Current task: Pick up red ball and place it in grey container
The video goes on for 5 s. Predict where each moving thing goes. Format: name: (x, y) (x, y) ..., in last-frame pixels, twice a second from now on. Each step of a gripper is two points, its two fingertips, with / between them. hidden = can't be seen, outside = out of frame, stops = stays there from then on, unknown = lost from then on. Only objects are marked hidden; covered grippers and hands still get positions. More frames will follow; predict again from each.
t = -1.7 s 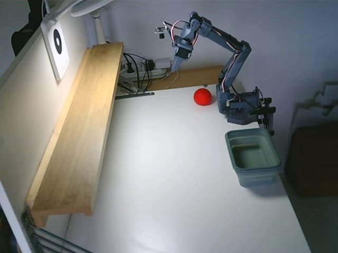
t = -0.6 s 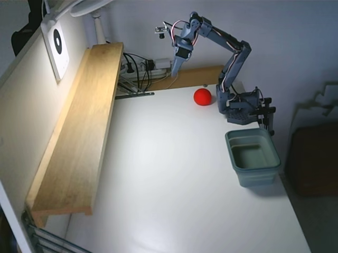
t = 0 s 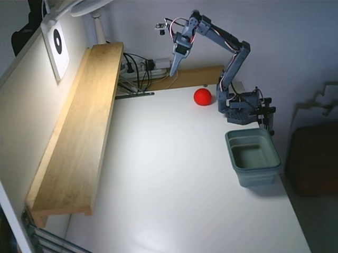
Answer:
gripper: (174, 68)/(169, 77) (180, 60)/(169, 69) (193, 52)/(177, 59) (196, 51)/(179, 57) (197, 48)/(180, 54) (197, 48)/(180, 54) (202, 59)/(185, 65) (203, 69)/(187, 76) (204, 80)/(188, 87) (205, 89)/(189, 96) (205, 94)/(189, 101)

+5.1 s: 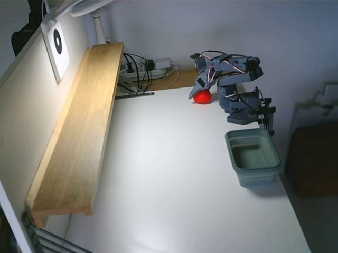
red ball: (202, 95) (201, 96) (201, 96) (202, 96) (205, 87) (203, 68) (200, 57) (194, 61) (189, 69) (195, 77) (204, 84)
gripper: (205, 96)/(189, 103) (204, 102)/(189, 109) (204, 103)/(193, 108) (204, 103)/(194, 108) (205, 90)/(195, 95) (203, 73)/(192, 77) (202, 61)/(191, 65) (192, 66)/(184, 71) (184, 75)/(181, 82) (184, 85)/(189, 92) (194, 94)/(206, 99)

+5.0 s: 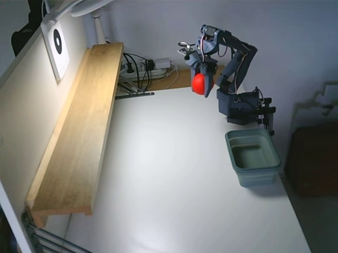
red ball: (203, 84) (222, 87) (229, 98) (235, 109) (242, 117) (247, 125) (248, 142) (253, 160) (255, 163) (258, 162) (258, 162)
gripper: (193, 93)/(204, 99) (213, 100)/(230, 102) (230, 103)/(248, 103) (229, 122)/(248, 122) (239, 132)/(258, 132) (240, 138)/(260, 138) (241, 141)/(270, 141) (239, 141)/(268, 141) (215, 135)/(239, 137) (185, 118)/(198, 123) (168, 98)/(172, 101)

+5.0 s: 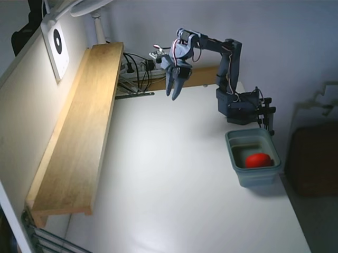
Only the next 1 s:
gripper: (168, 98)/(172, 101) (166, 81)/(167, 82) (170, 73)/(170, 73)

